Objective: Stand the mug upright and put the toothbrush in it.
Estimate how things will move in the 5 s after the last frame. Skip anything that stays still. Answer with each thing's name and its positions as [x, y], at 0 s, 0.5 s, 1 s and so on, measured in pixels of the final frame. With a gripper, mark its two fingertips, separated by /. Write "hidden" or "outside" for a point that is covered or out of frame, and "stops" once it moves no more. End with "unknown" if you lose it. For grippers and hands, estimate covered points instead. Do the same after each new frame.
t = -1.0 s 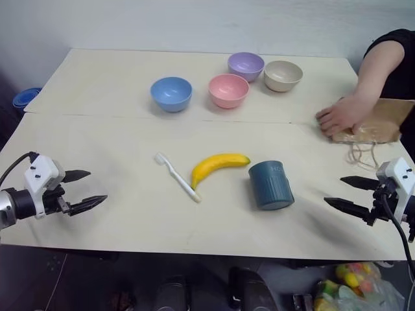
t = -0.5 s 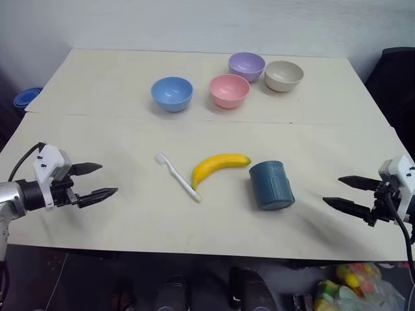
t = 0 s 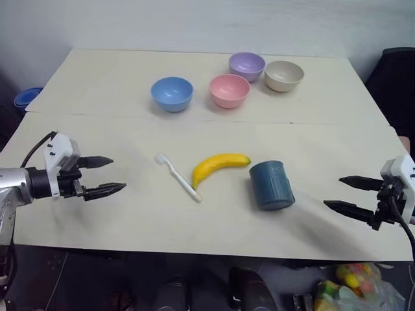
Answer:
yellow banana: [217, 165] [220, 164] [223, 164] [220, 165] [137, 110] [74, 178] [77, 181] [70, 187] [78, 183] [79, 183] [69, 187]
dark teal mug: [271, 185] [276, 186] [278, 186] [278, 186] [268, 184] [279, 187] [276, 186] [272, 185] [270, 186] [282, 191] [235, 146]
left gripper: [113, 161]/[126, 185] [194, 126]/[202, 148] [220, 149]/[228, 170] [220, 157]/[225, 170] [137, 107]/[143, 116] [71, 174]/[82, 178] [29, 154]/[51, 153] [189, 137]/[193, 178] [193, 152]/[188, 192] [196, 151]/[191, 192] [176, 140]/[180, 176]
right gripper: [338, 179]/[323, 201] [313, 152]/[302, 189] [309, 156]/[295, 193] [317, 154]/[300, 191] [303, 156]/[289, 189] [263, 148]/[261, 187] [279, 150]/[273, 184] [320, 160]/[300, 170] [302, 175]/[285, 183] [294, 179]/[293, 183] [252, 130]/[250, 135]

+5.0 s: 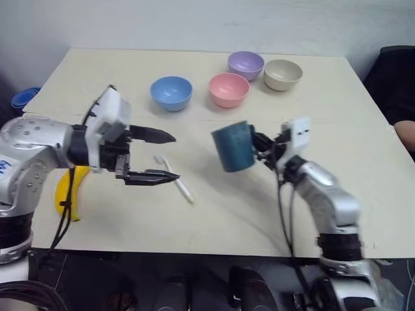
yellow banana: [69, 187] [67, 190] [67, 190] [75, 184] [82, 179] [87, 176] [89, 176] [92, 176] [87, 176] stops
dark teal mug: [235, 146] [211, 151] [217, 166] [224, 167] [231, 168] [234, 168] [235, 168] [238, 168] [234, 168] stops
white toothbrush: [174, 179] [173, 179] [172, 179] [179, 178] [184, 178] [186, 176] [188, 176] [192, 176] [187, 125] [219, 87] [250, 118]
left gripper: [176, 140]/[180, 176] [156, 131]/[163, 166] [156, 137]/[165, 170] [143, 159]/[162, 169] [175, 167]/[195, 161] [178, 165]/[197, 162] [181, 168]/[191, 168] [190, 165]/[197, 161] [186, 116]/[192, 116] [217, 81]/[223, 84] [248, 112]/[254, 118]
right gripper: [252, 130]/[250, 135] [230, 135]/[227, 139] [247, 144]/[232, 163] [276, 164]/[263, 192] [272, 160]/[270, 200] [268, 153]/[261, 191] [265, 152]/[254, 190] [267, 155]/[257, 194] [276, 158]/[264, 191] [291, 150]/[275, 178] [297, 150]/[279, 176]

